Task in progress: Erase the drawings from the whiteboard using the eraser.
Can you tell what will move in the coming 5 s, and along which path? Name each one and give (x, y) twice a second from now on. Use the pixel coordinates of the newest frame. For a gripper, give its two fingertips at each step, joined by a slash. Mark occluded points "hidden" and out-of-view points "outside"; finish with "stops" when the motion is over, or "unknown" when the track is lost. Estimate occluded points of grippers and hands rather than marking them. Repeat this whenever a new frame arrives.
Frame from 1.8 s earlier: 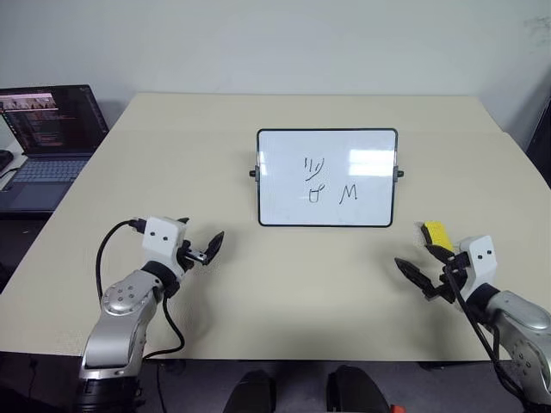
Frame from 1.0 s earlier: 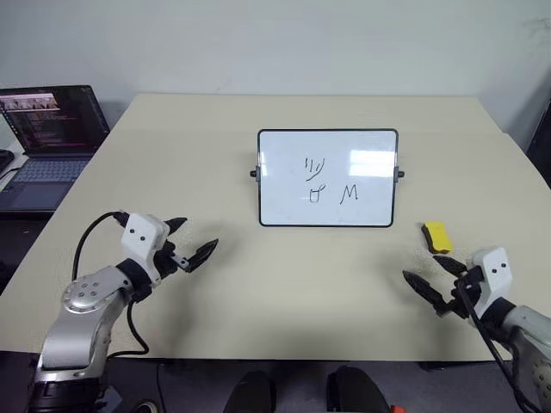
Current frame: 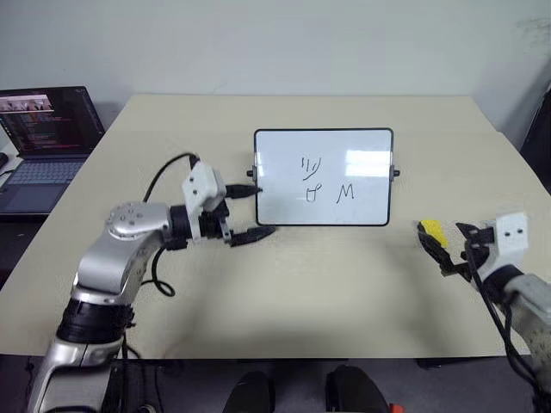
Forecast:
yellow and black eraser: (432, 236) (429, 234) (429, 234) (434, 232) (385, 193) (324, 145) (305, 159) (289, 178) (281, 161) (278, 174) (281, 165)
left gripper: (263, 189)/(277, 228) (265, 194)/(278, 232) (273, 199)/(283, 239) (277, 200)/(287, 239) (252, 188)/(269, 221) (220, 174)/(245, 199) (218, 173)/(242, 197) (213, 174)/(238, 195) (203, 175)/(229, 196) stops
right gripper: (455, 224)/(418, 231) (452, 219)/(421, 224) (442, 218)/(415, 223) (439, 218)/(419, 222) (389, 179)/(371, 187) (327, 131)/(309, 143) (306, 146)/(292, 160) (288, 165)/(278, 181) (281, 148)/(271, 164) (278, 161)/(268, 176) (282, 152)/(271, 167)

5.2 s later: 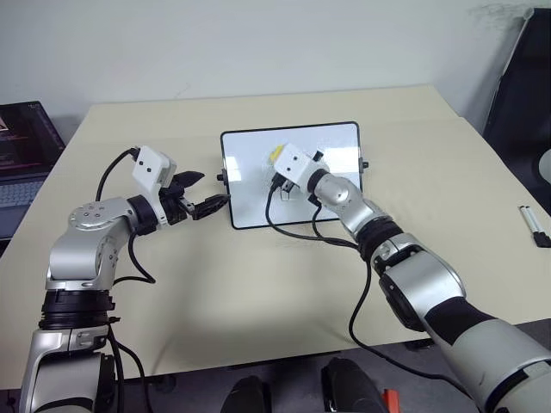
yellow and black eraser: (282, 158) (285, 155) (284, 164) (295, 158) (313, 181) (322, 189) (331, 197) (331, 181) (300, 165) (288, 186) (282, 193)
left gripper: (205, 175)/(231, 195) (205, 175)/(232, 195) (207, 174)/(232, 195) (211, 184)/(234, 206) (213, 188)/(235, 215) (220, 196)/(240, 225) (227, 205)/(245, 235) (232, 210)/(250, 240) (231, 209)/(249, 239) (230, 208)/(249, 237) (230, 205)/(248, 234)
right gripper: (283, 145)/(272, 161) (288, 142)/(275, 157) (286, 151)/(274, 167) (294, 143)/(284, 159) (313, 166)/(300, 182) (321, 174)/(309, 191) (329, 182)/(318, 199) (329, 166)/(317, 183) (297, 150)/(288, 168) (283, 172)/(277, 190) (276, 181)/(271, 198)

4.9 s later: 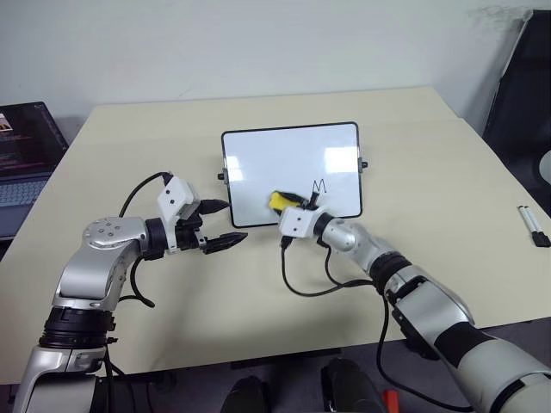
yellow and black eraser: (284, 204) (273, 150) (267, 188) (284, 191) (313, 190) (329, 171) (330, 174) (305, 208) (330, 169) (296, 178) (311, 176)
left gripper: (230, 205)/(248, 234) (229, 207)/(247, 236) (226, 208)/(244, 237) (234, 204)/(253, 234) (248, 198)/(265, 230) (261, 189)/(277, 221) (264, 185)/(280, 214) (259, 179)/(276, 208) (241, 182)/(260, 209) (238, 184)/(257, 211) (247, 188)/(264, 216)
right gripper: (277, 192)/(273, 209) (270, 135)/(263, 153) (263, 175)/(257, 192) (280, 177)/(273, 194) (310, 176)/(300, 193) (329, 156)/(317, 172) (330, 160)/(318, 175) (303, 194)/(294, 209) (330, 155)/(318, 170) (296, 164)/(285, 179) (311, 161)/(299, 175)

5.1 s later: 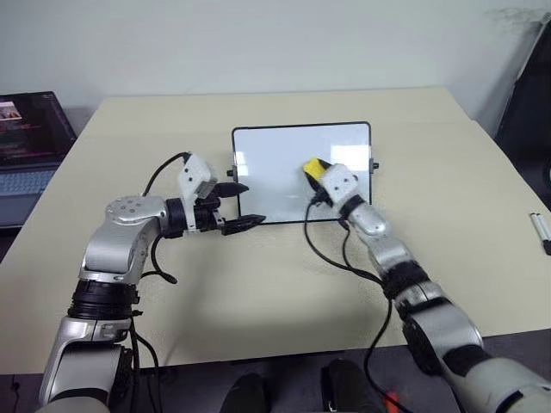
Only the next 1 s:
yellow and black eraser: (318, 174) (406, 220) (418, 226)
left gripper: (249, 188)/(266, 217) (314, 219)/(318, 260) (337, 219)/(339, 258)
right gripper: (318, 159)/(305, 173) (411, 210)/(393, 215) (423, 214)/(405, 219)

